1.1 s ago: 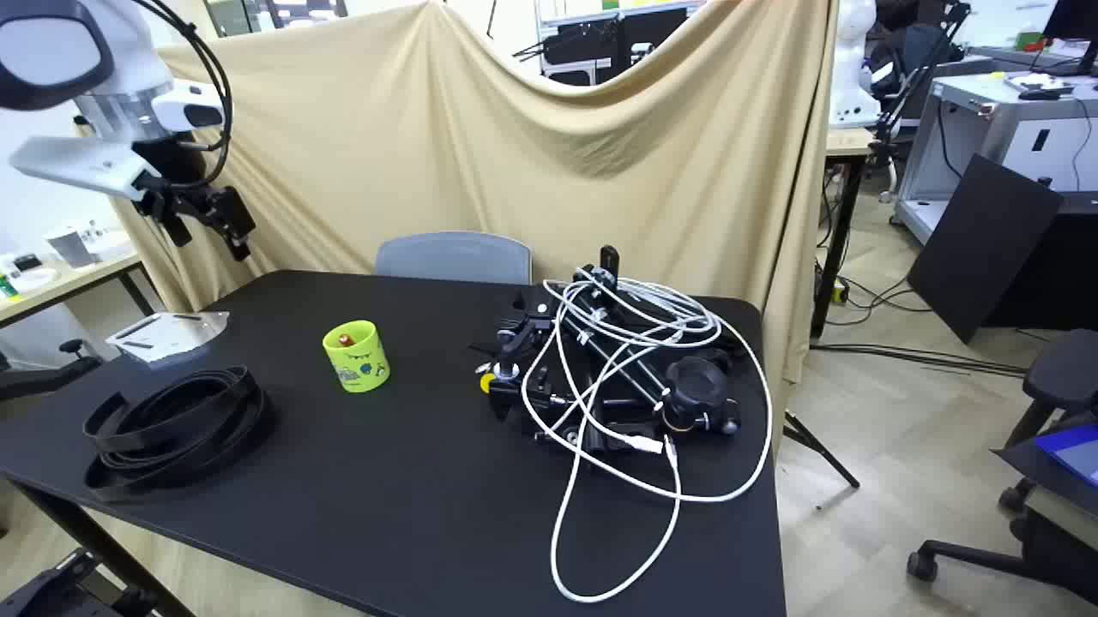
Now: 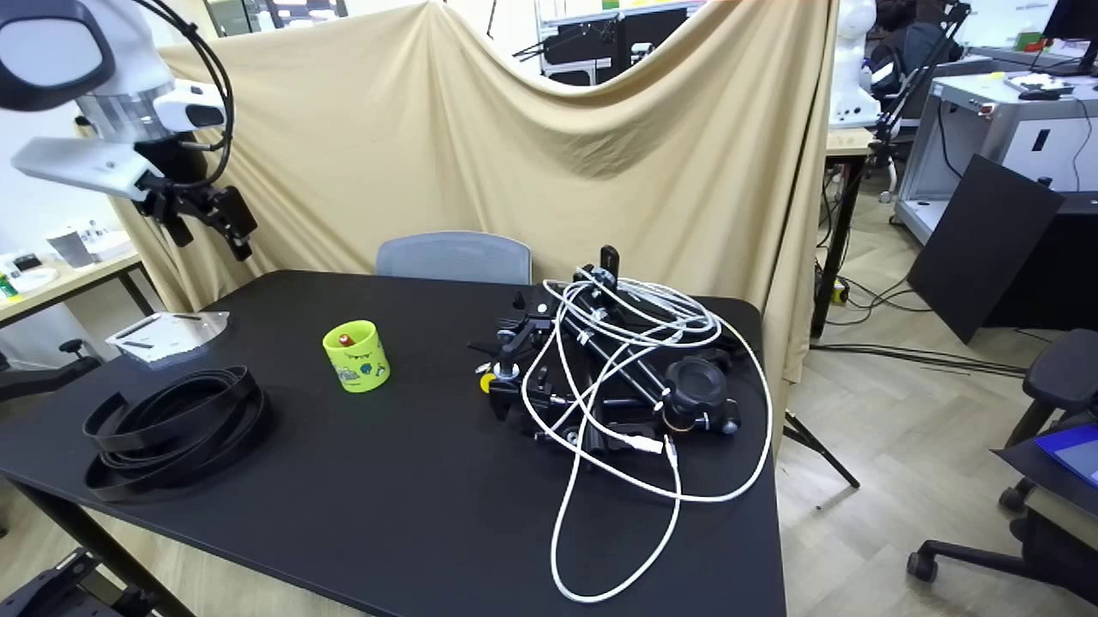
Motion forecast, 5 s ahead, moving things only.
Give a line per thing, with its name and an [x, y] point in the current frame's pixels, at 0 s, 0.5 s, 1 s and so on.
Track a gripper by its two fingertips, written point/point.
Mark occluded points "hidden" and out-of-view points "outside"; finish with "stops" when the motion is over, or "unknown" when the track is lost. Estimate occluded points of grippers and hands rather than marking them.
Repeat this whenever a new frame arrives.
grey marker with red cap: [357, 358] [357, 358] [357, 358] [357, 358] [357, 358] [357, 358] [357, 358] [355, 358] [355, 358] [352, 339] [347, 317]
gripper: [244, 255]/[190, 242] [304, 264]/[250, 258] [349, 284]/[299, 281] [355, 302]/[306, 299] [352, 316]/[303, 311] [358, 329]/[310, 323] [356, 335]/[316, 330] [348, 339]/[334, 336] [348, 339]/[337, 337] [335, 321]/[324, 319] [323, 276]/[312, 275]

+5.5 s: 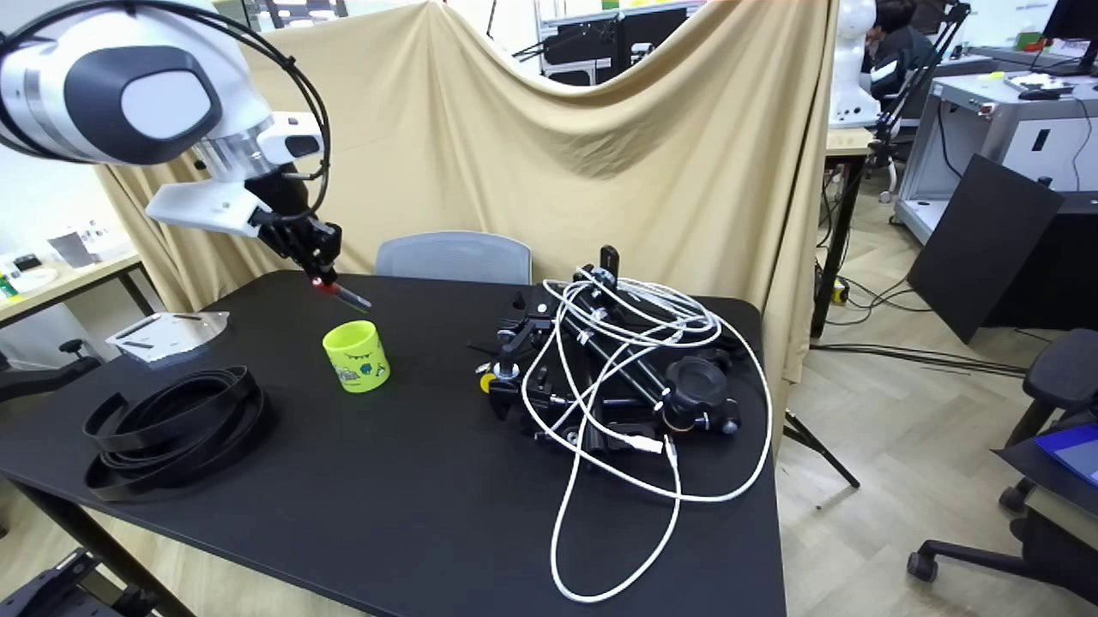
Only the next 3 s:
grey marker with red cap: [343, 293] [362, 314] [378, 335] [383, 354] [389, 372] [401, 387] [407, 413]
gripper: [332, 280]/[321, 278] [356, 309]/[346, 306] [366, 329]/[357, 325] [371, 349]/[362, 345] [380, 370]/[370, 365] [394, 378]/[384, 374] [408, 378]/[385, 369]

